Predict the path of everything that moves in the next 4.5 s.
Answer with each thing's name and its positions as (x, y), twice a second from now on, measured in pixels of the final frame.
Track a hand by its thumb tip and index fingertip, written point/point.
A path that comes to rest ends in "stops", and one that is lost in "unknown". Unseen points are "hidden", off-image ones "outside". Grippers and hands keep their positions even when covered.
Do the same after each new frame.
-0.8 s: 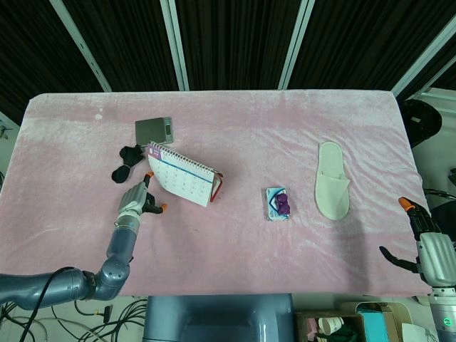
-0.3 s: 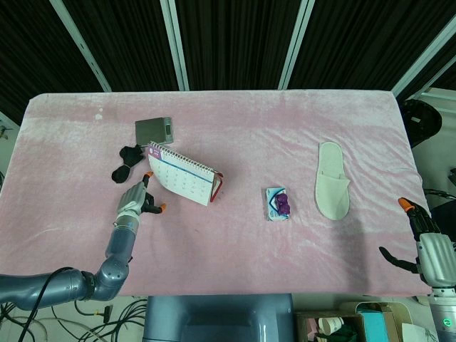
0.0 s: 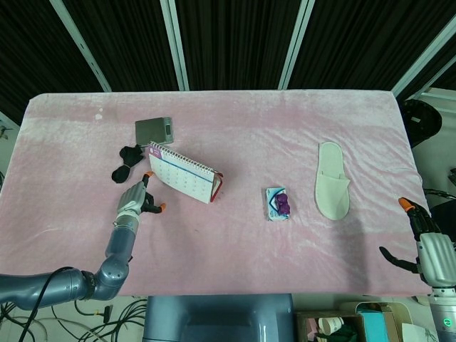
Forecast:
white spiral desk calendar: (184, 173) (184, 173) (184, 173) (185, 175) (186, 173) (185, 172) (183, 168) (185, 156) (187, 161) (187, 166)
left robot hand: (165, 205)/(152, 172) (165, 204)/(152, 172) (167, 206)/(155, 173) (176, 209)/(157, 174) (185, 212)/(169, 177) (193, 210)/(188, 175) (195, 202)/(207, 163) (191, 191)/(211, 146) (185, 182)/(204, 138) (184, 179)/(201, 134)

